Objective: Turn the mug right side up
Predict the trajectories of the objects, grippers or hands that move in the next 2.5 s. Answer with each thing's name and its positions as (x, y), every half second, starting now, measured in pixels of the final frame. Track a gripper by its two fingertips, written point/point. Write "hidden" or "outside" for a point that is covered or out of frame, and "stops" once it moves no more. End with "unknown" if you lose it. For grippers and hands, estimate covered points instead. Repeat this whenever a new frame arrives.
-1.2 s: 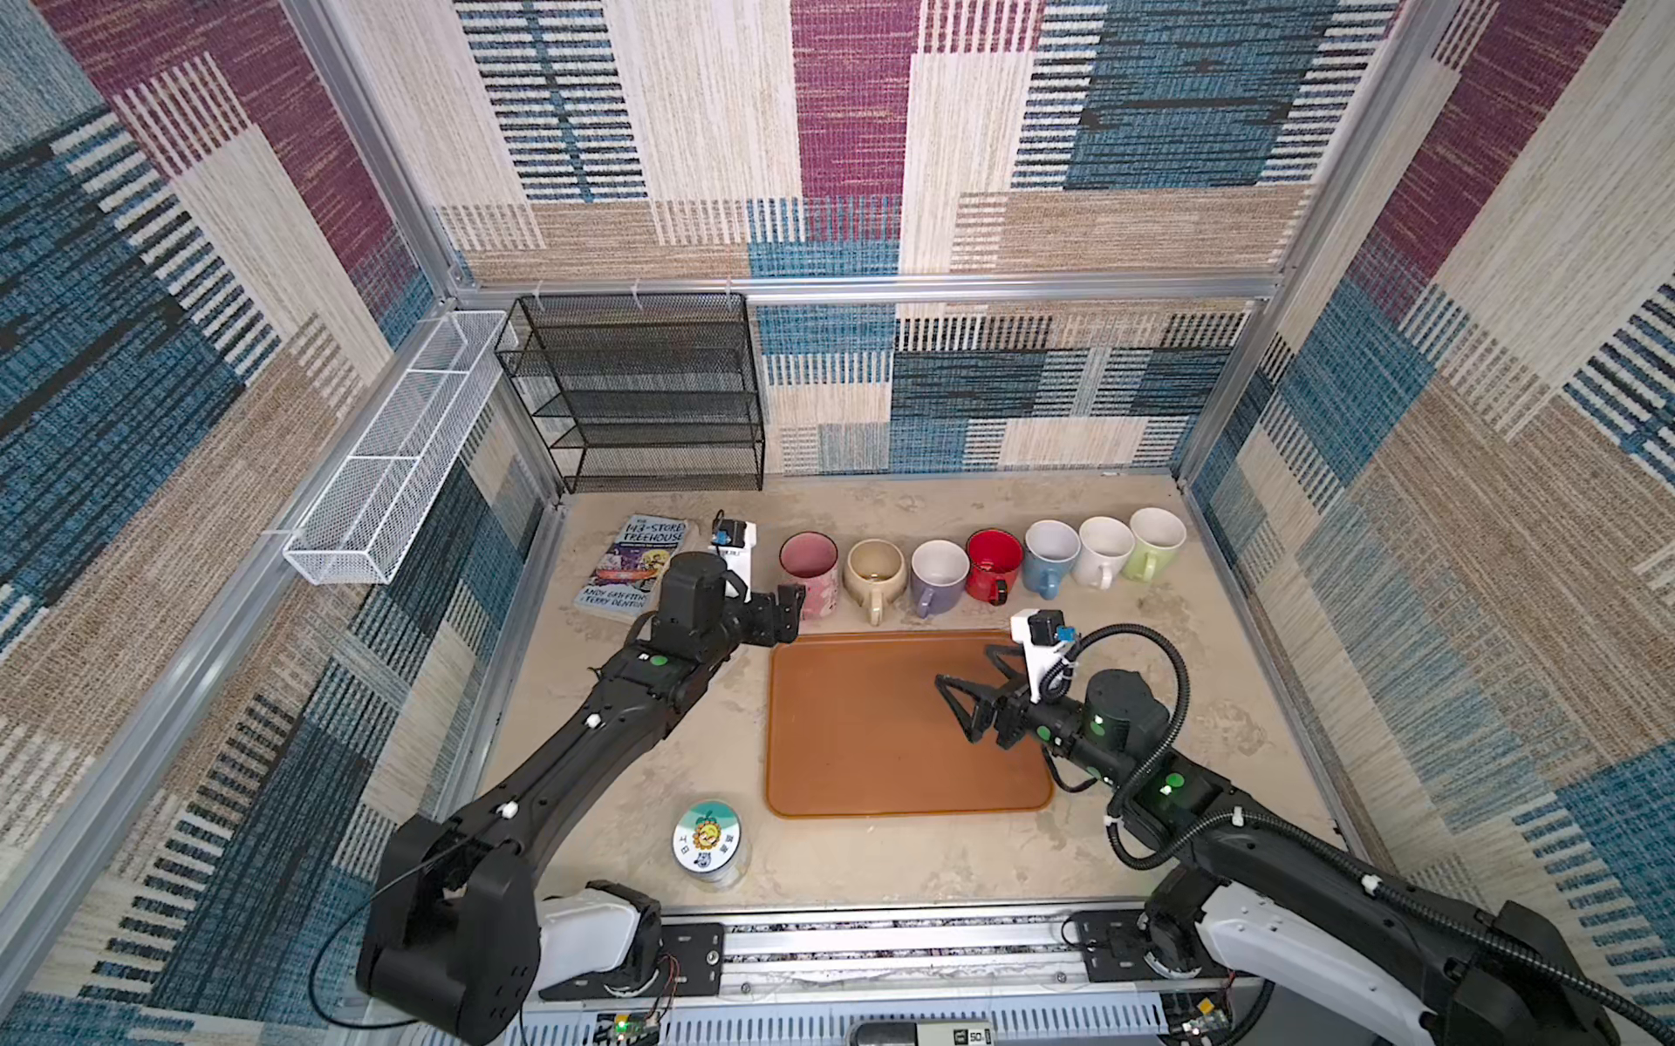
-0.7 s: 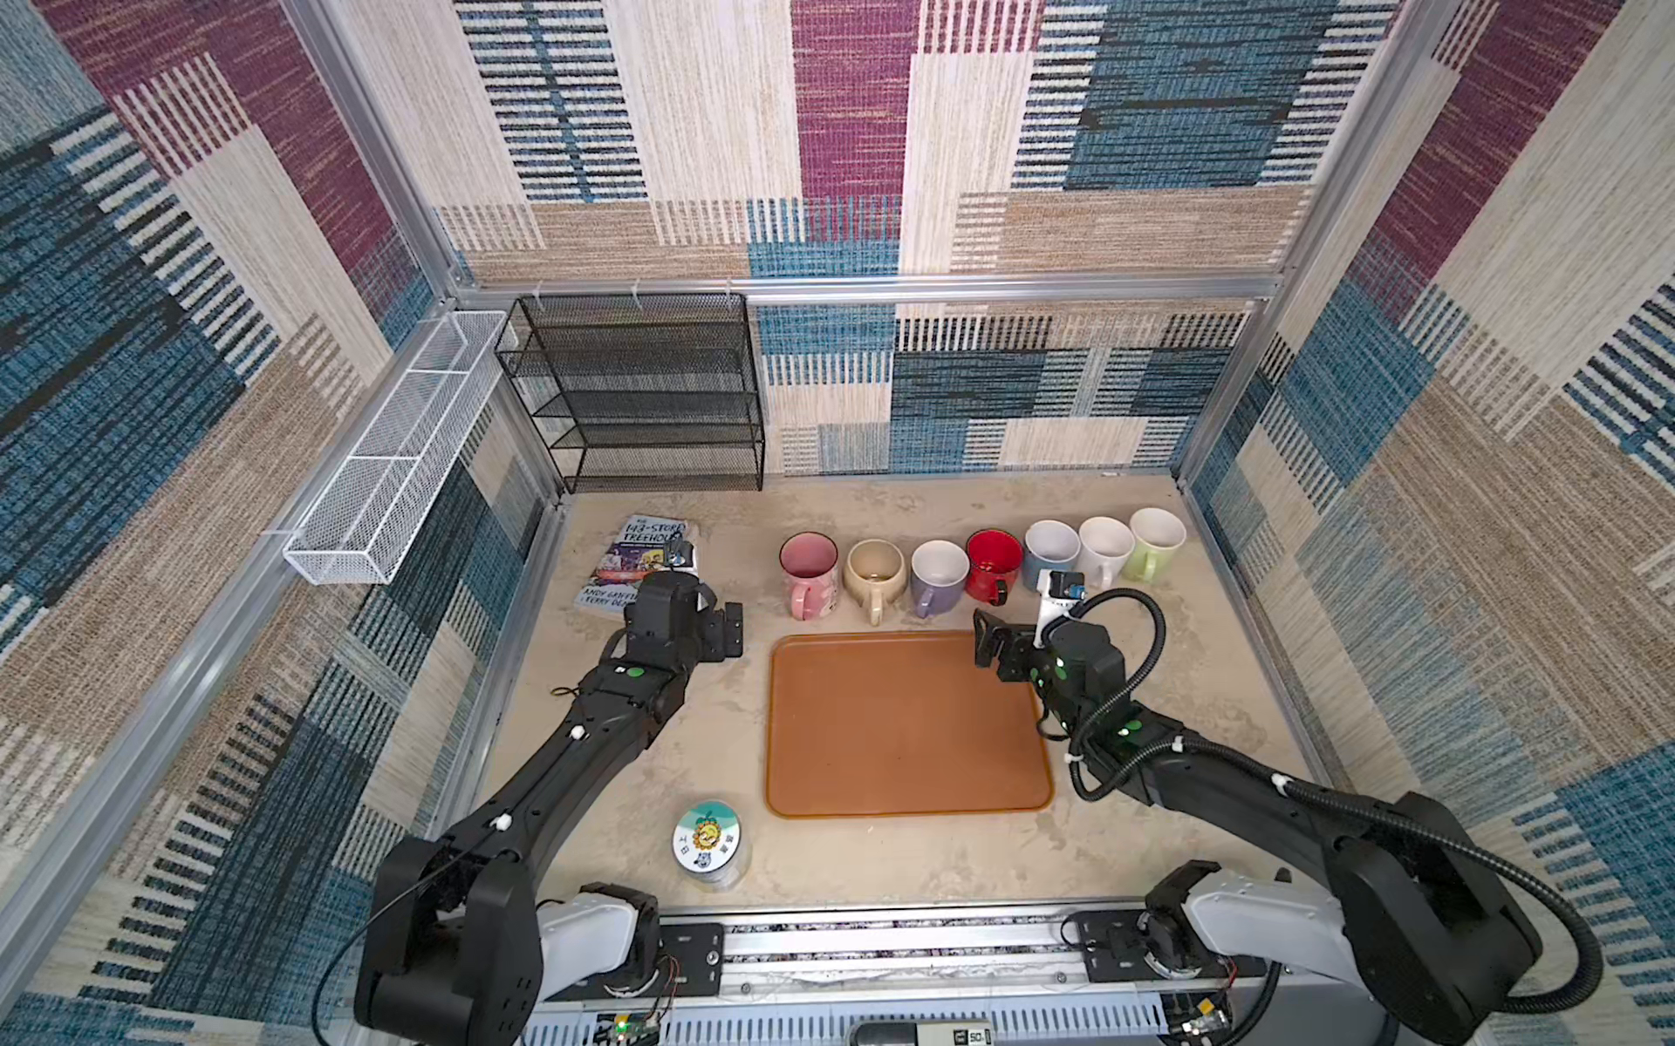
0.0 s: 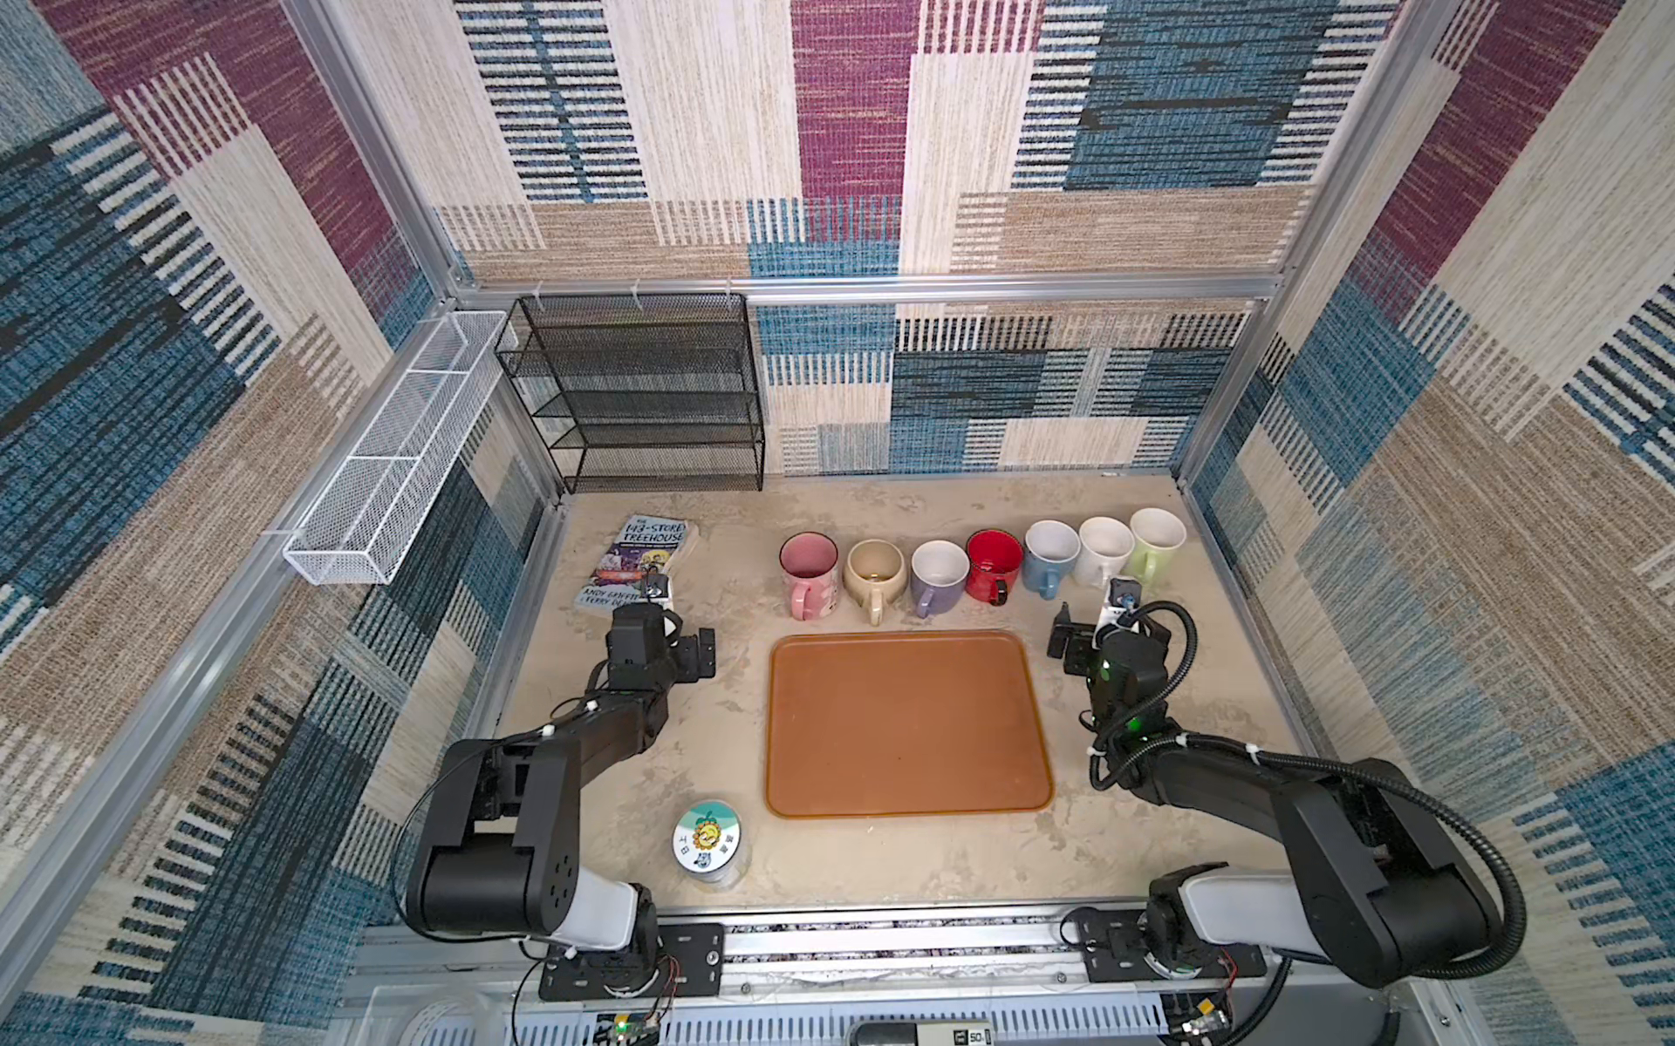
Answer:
robot's right gripper: (1068, 607)/(1139, 615) (1099, 621)/(1172, 636) (1082, 647)/(1151, 649) (1092, 604)/(1161, 611) stops

